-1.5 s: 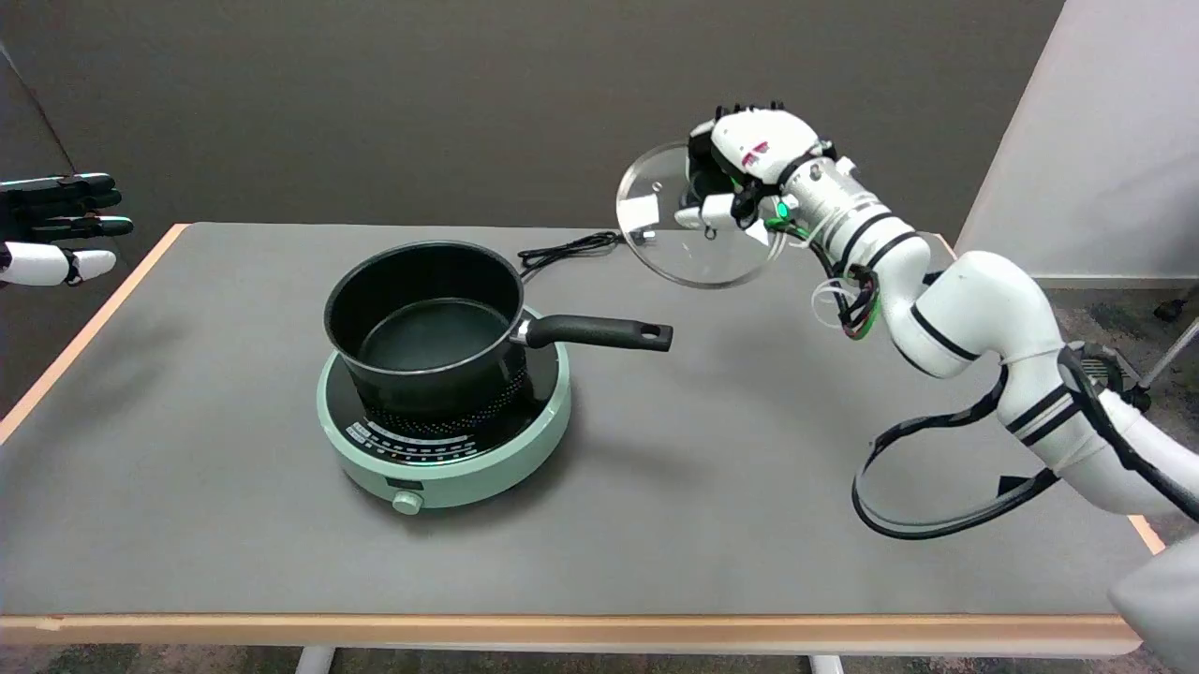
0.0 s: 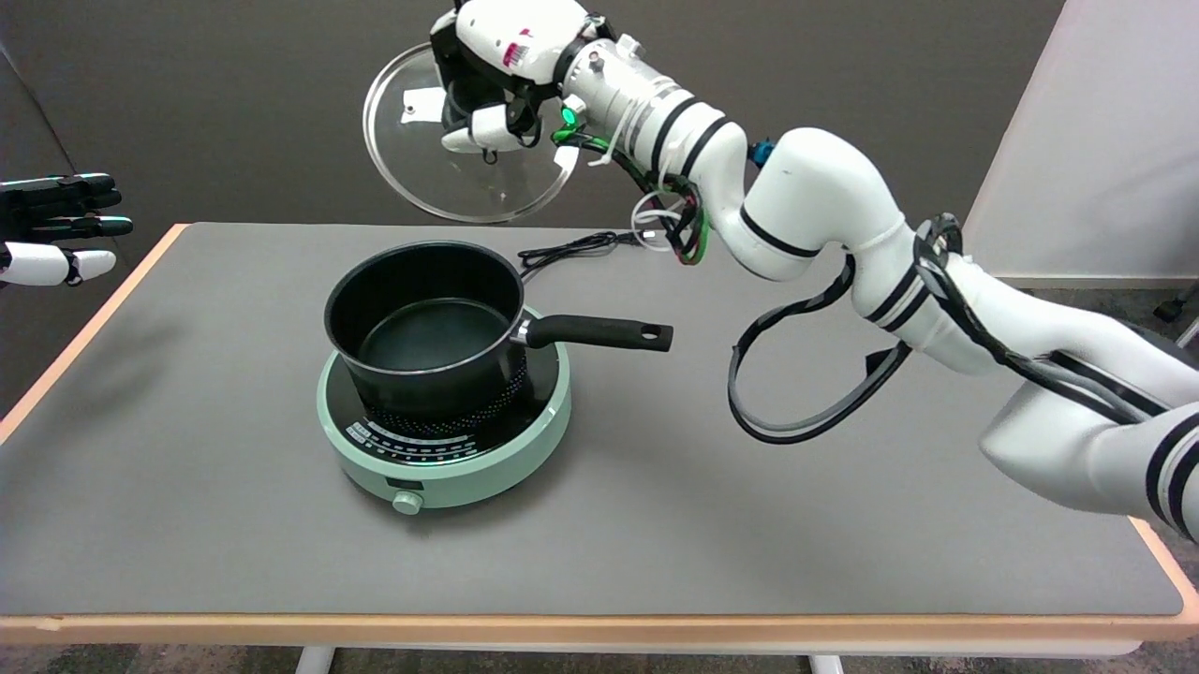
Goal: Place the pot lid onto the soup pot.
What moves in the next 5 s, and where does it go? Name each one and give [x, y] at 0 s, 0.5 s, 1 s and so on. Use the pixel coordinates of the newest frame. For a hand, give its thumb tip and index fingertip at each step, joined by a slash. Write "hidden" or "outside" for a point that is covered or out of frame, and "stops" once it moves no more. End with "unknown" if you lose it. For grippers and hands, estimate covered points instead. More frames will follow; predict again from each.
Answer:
glass pot lid with black knob: [470, 131] [460, 142] [458, 140] [444, 142] [421, 169] [426, 228] [438, 296] [438, 289] [426, 288] [422, 298] [418, 304]
right robot hand: [446, 142]/[452, 118] [433, 151]/[441, 127] [432, 147]/[439, 123] [424, 144]/[426, 119] [411, 168]/[403, 142] [417, 224]/[402, 197] [427, 288]/[405, 260] [421, 284]/[402, 256] [409, 285]/[390, 254] [402, 294]/[383, 263] [399, 302]/[380, 270]

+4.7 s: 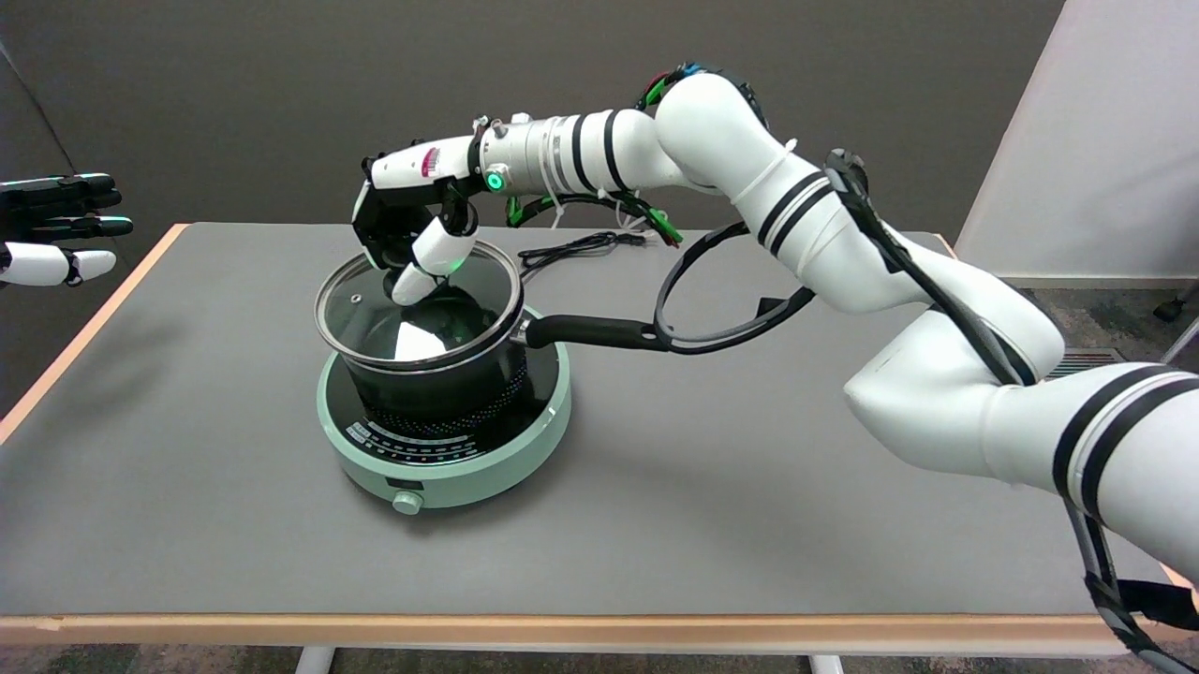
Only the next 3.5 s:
right robot hand: [399, 298]/[380, 266] [399, 304]/[380, 272] [399, 305]/[380, 273] [402, 303]/[370, 270] [405, 301]/[360, 268] [409, 295]/[355, 259] [416, 283]/[356, 241] [433, 234]/[367, 187]

